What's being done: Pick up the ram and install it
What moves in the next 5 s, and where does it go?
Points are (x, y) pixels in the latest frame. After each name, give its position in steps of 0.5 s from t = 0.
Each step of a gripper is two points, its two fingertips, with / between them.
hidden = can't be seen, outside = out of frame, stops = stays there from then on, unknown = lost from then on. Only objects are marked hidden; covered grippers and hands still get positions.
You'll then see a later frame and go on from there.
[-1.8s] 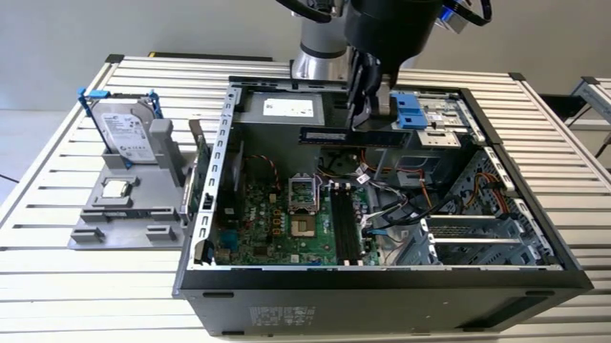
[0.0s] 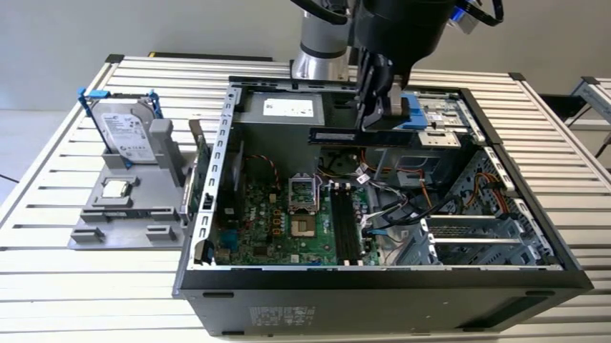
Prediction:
RAM stick: (361, 137) (365, 137) (370, 137) (375, 137) (379, 137) (382, 137) stops
gripper: (363, 138)/(363, 138) (367, 138)/(367, 138) (372, 138)/(372, 138) (376, 138)/(376, 138) (379, 138)/(379, 138) stops

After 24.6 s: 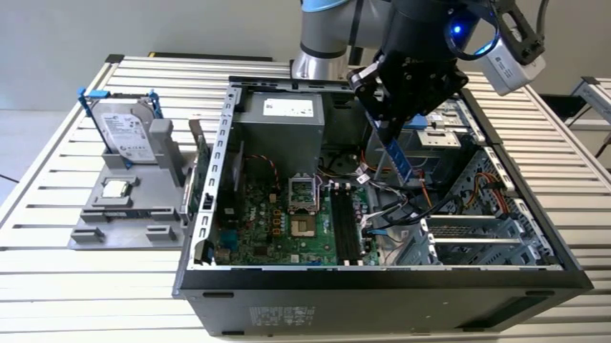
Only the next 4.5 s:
RAM stick: (388, 140) (388, 141) (387, 142) (387, 143) (386, 145) (385, 147) (385, 149) (384, 151) stops
gripper: (387, 138)/(387, 138) (387, 138)/(387, 138) (387, 140)/(387, 140) (386, 141)/(386, 141) (386, 143)/(386, 143) (385, 145)/(385, 145) (384, 147)/(384, 147) (384, 148)/(384, 148) stops

